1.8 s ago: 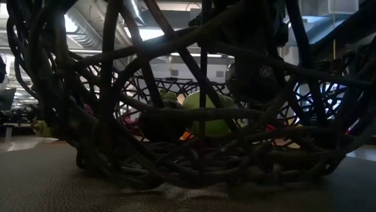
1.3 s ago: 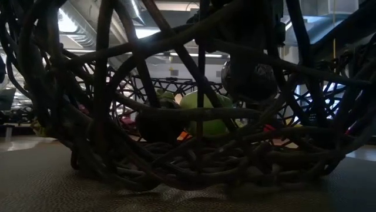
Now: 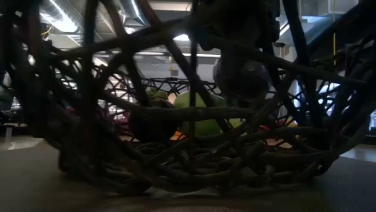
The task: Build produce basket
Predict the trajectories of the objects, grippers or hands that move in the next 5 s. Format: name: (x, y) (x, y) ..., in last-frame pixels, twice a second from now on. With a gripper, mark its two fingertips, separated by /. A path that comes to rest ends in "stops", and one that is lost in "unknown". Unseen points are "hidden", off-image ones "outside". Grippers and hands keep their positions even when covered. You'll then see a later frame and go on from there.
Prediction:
purple cabbage: (242, 78) (253, 107) (251, 114) stops
black robot gripper: (242, 91)/(232, 87) (257, 94)/(225, 87) (251, 73)/(226, 80) (239, 55)/(214, 56) (225, 39)/(200, 28) (216, 46)/(192, 32) (216, 89)/(196, 84) (209, 115)/(183, 111) (206, 128)/(177, 124) (203, 132)/(175, 129) (195, 132)/(177, 130)

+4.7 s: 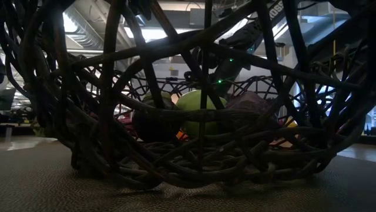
orange bell pepper: (184, 131) (184, 131) (182, 98) (180, 66) (180, 21) (178, 12) (174, 36) (175, 71) (175, 93) (176, 101) (178, 111)
black robot gripper: (201, 133)/(175, 130) (192, 131)/(179, 128) (190, 98)/(179, 95) (189, 65)/(179, 62) (184, 16)/(180, 15) outside outside outside (182, 87)/(196, 85) (183, 96)/(197, 92) (185, 108)/(199, 102)

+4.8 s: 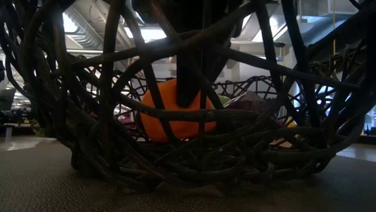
dark wicker basket: (192, 82) (192, 82) (192, 82) (192, 82) (192, 82) (192, 82) (192, 82) (192, 82) (192, 82) (194, 83) (203, 84)
purple cabbage: (250, 115) (250, 115) (250, 115) (250, 115) (250, 115) (250, 115) (250, 115) (250, 115) (250, 115) (252, 115) (260, 117)
orange bell pepper: (178, 111) (179, 112) (181, 110) (176, 102) (176, 102) (176, 102) (165, 100) (172, 102) (175, 105) (176, 115) (182, 115)
black robot gripper: (184, 108)/(198, 101) (187, 110)/(200, 103) (187, 105)/(200, 100) (182, 97)/(199, 94) (182, 97)/(199, 94) (183, 95)/(199, 93) (170, 92)/(193, 90) (177, 96)/(197, 93) (178, 97)/(202, 94) (179, 90)/(210, 89) (193, 61)/(216, 75)

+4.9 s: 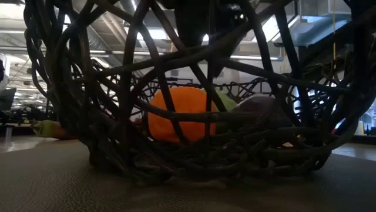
black robot gripper: (193, 62)/(216, 77) (193, 56)/(217, 67) (193, 49)/(218, 57) (193, 43)/(219, 47) (199, 49)/(217, 52) (209, 40)/(222, 41) (219, 15)/(233, 18) (223, 29)/(238, 41) (229, 49)/(244, 58) (227, 51)/(246, 62) (231, 59)/(253, 71)

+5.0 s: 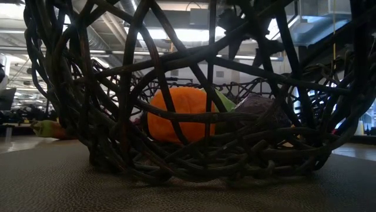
black robot gripper: (231, 59)/(253, 71) (206, 72)/(224, 86) (226, 100)/(247, 104) (236, 112)/(260, 115) (244, 123)/(271, 124) (249, 129)/(276, 130) (251, 130)/(278, 131) (252, 131)/(279, 132) (254, 134)/(281, 134) stops

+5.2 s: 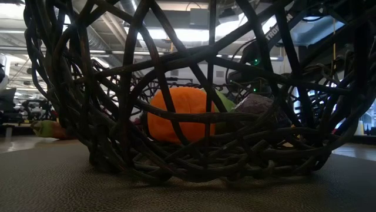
dark wicker basket: (203, 84) (203, 84) (203, 84) (203, 84) (203, 84) (203, 84) (203, 84) (203, 84) (203, 84) (210, 78) (204, 74)
orange bell pepper: (182, 115) (182, 115) (182, 115) (182, 115) (182, 115) (182, 115) (182, 115) (182, 115) (182, 115) (188, 109) (180, 105)
red toy fruit: hidden hidden hidden hidden (238, 74) (222, 16) (254, 9) (273, 48) (292, 86) (298, 102) (295, 99)
black robot gripper: (256, 134)/(280, 134) (259, 133)/(277, 133) (258, 130)/(274, 130) (250, 115)/(264, 115) (233, 70)/(245, 70) (211, 14)/(226, 14) outside outside (287, 101)/(288, 93) (286, 108)/(289, 100) (283, 102)/(287, 95)

